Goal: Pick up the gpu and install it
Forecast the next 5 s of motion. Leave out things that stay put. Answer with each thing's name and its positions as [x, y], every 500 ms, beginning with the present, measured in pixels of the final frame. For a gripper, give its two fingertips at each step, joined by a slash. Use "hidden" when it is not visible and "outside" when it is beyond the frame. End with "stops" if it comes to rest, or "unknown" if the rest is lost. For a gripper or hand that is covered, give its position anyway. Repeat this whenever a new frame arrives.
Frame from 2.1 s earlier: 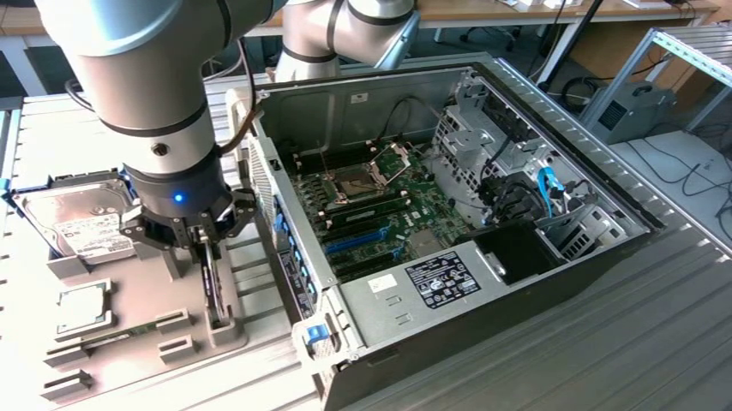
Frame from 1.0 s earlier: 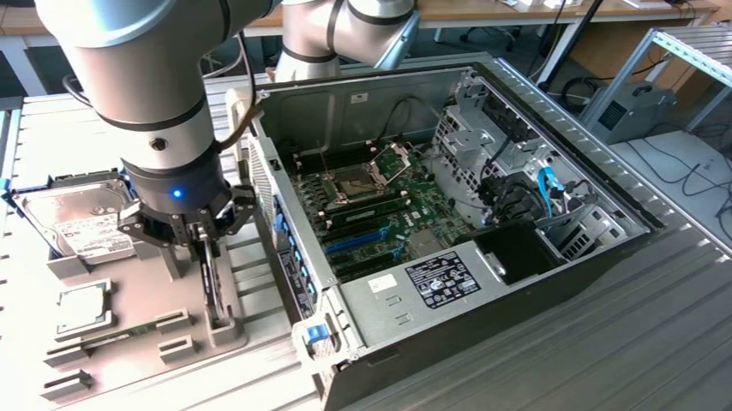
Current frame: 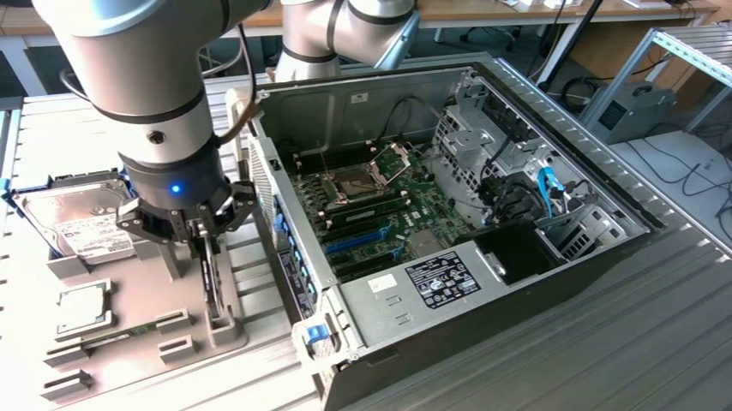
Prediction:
graphics card: [210, 273] [209, 268] [206, 261] [202, 248] [200, 240] [199, 236] [198, 235] [197, 233] [196, 230] [196, 228] [194, 224]
gripper: [216, 250]/[201, 253] [215, 248]/[200, 252] [213, 239]/[197, 242] [209, 223]/[192, 226] [206, 214]/[189, 218] [206, 212]/[188, 215] [205, 210]/[187, 213] [204, 208]/[187, 211] [204, 206]/[186, 209] stops

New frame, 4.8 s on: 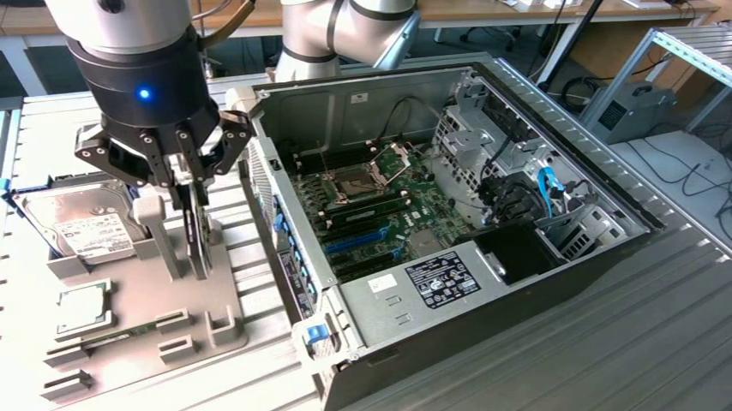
graphics card: [194, 225] [194, 222] [193, 220] [192, 217] [191, 213] [190, 210] [189, 206] [188, 203] [187, 200] stops
gripper: [203, 201]/[184, 204] [202, 199]/[183, 202] [201, 196]/[182, 199] [200, 193]/[182, 197] [200, 191]/[181, 194] [199, 187]/[180, 190] [198, 185]/[179, 188] [197, 181]/[178, 185] [197, 179]/[177, 182] stops

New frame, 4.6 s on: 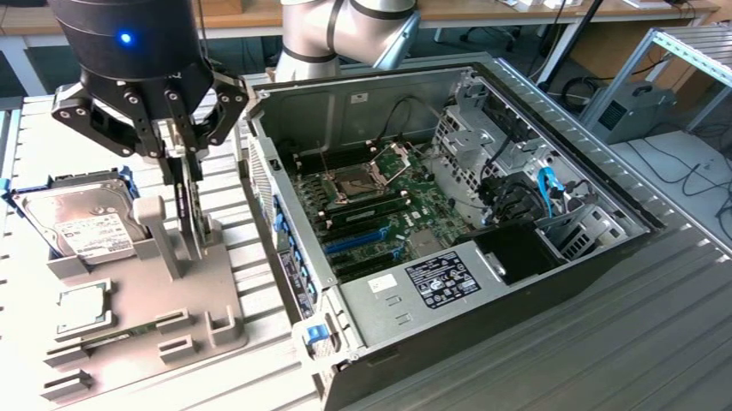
graphics card: [186, 196] [186, 194] [185, 192] [185, 191] [185, 189] [184, 187] [184, 185] [183, 183] stops
gripper: [196, 176]/[176, 180] [195, 174]/[175, 177] [195, 173]/[175, 176] [194, 171]/[174, 174] [194, 169]/[174, 172] [193, 167]/[173, 170] [193, 166]/[173, 169] [193, 165]/[172, 168] [192, 163]/[172, 166] stops

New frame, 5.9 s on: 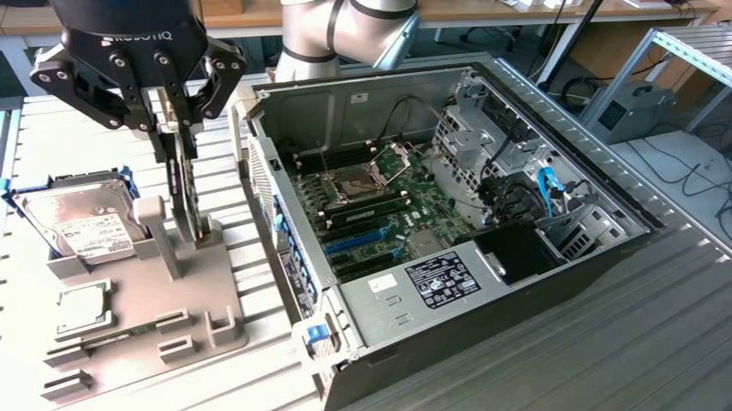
graphics card: [181, 175] [186, 174] [190, 174] [195, 173] [200, 172] [204, 172] [209, 171] [213, 170] [217, 169] [222, 168] [226, 167]
gripper: [190, 154]/[169, 157] [190, 154]/[169, 157] [198, 153]/[177, 156] [205, 152]/[185, 155] [209, 151]/[189, 154] [212, 151]/[191, 154] [215, 151]/[195, 154] [221, 150]/[200, 153] [225, 150]/[205, 153] [230, 149]/[210, 152] [234, 149]/[214, 152]

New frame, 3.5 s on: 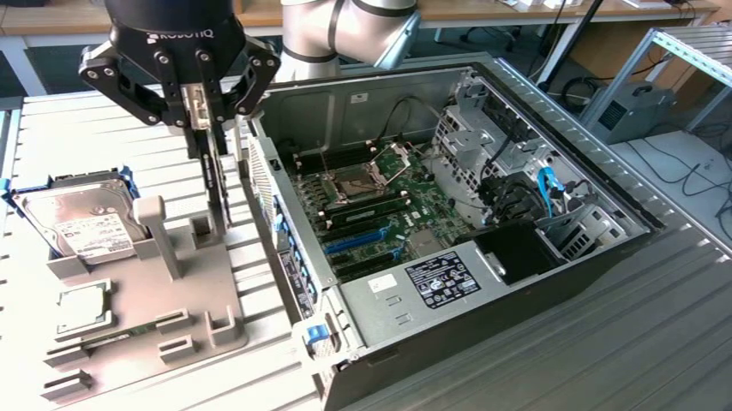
graphics card: [213, 170] [217, 169] [222, 168] [226, 167] [231, 167] [236, 166] [241, 165] [246, 164] [250, 163] [254, 162] [260, 162]
gripper: [221, 150]/[200, 153] [225, 150]/[205, 153] [230, 149]/[210, 152] [234, 149]/[214, 152] [238, 149]/[218, 151] [242, 148]/[222, 151] [246, 148]/[227, 151] [251, 147]/[232, 150] [255, 147]/[235, 150] [258, 147]/[239, 149] [262, 146]/[243, 149]

